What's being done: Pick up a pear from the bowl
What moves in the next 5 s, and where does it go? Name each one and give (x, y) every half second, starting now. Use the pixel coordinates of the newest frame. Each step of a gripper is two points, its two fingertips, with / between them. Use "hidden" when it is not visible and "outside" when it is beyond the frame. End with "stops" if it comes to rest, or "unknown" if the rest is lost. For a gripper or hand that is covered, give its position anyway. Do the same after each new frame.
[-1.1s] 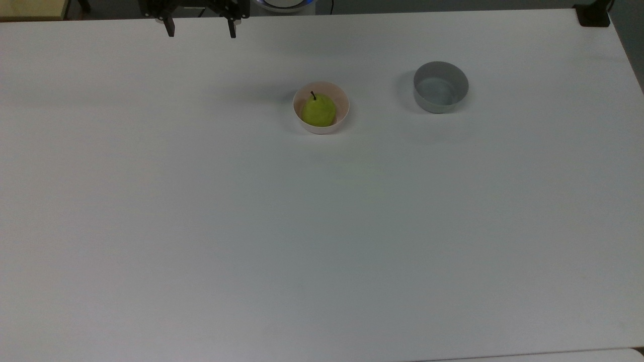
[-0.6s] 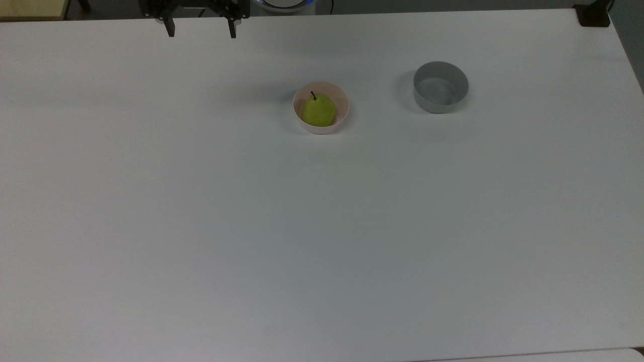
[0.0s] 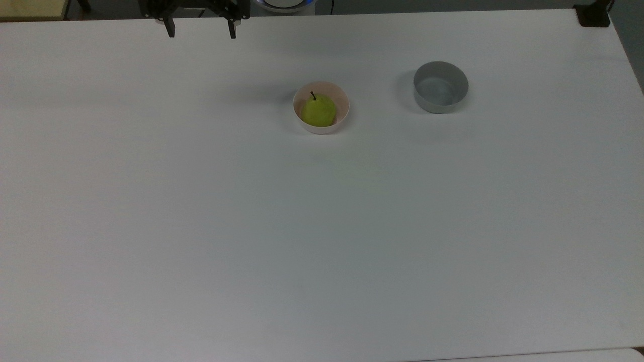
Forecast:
green pear: (319, 110) (319, 110) (319, 110) (319, 110) (319, 110) (319, 110) (319, 110) (319, 110) (320, 108) (319, 93) (273, 81)
gripper: (178, 38)/(232, 39) (180, 39)/(234, 40) (226, 47)/(280, 43) (299, 50)/(347, 37) (304, 79)/(345, 65) (312, 105)/(349, 92) (312, 110)/(345, 97) (310, 115)/(340, 103) (311, 116)/(338, 104) (311, 91)/(341, 79) (263, 81)/(298, 72)

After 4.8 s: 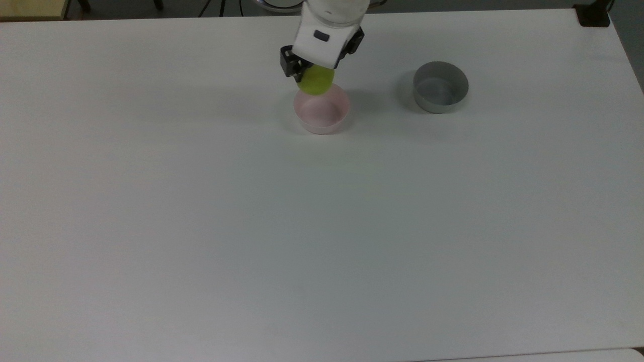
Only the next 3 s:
green pear: (316, 77) (237, 90) (218, 122) (226, 142) stops
gripper: (299, 79)/(331, 68) (208, 90)/(245, 84) (202, 124)/(237, 119) (212, 143)/(245, 138) (199, 140)/(243, 135) (163, 72)/(215, 76) unknown

